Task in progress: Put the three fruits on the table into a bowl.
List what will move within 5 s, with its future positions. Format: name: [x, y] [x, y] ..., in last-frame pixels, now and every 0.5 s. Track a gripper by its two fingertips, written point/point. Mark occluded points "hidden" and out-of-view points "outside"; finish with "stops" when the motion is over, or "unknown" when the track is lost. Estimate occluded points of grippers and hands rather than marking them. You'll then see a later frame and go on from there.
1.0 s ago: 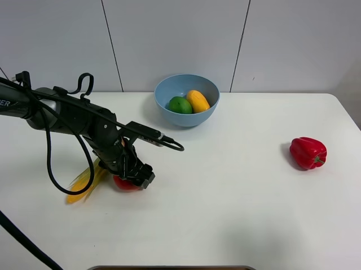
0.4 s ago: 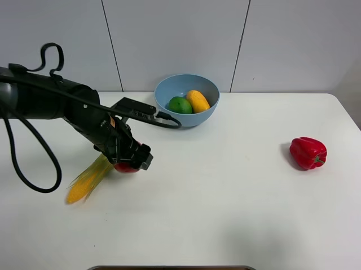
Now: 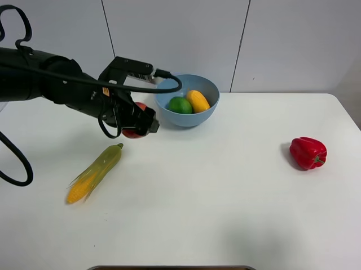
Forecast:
red round fruit: [135, 120] [151, 91] [167, 68] [171, 67] [169, 77] [171, 82] [171, 83] [169, 87] [168, 91] stops
black robot gripper: [153, 125]/[121, 118] [168, 98]/[137, 90] [183, 74]/[153, 67] [184, 74]/[157, 67] [182, 84]/[157, 77] [184, 89]/[159, 82] [184, 87]/[158, 80] [182, 83]/[156, 76] [181, 80]/[154, 72] [145, 59]/[110, 48] [83, 45]/[38, 26]

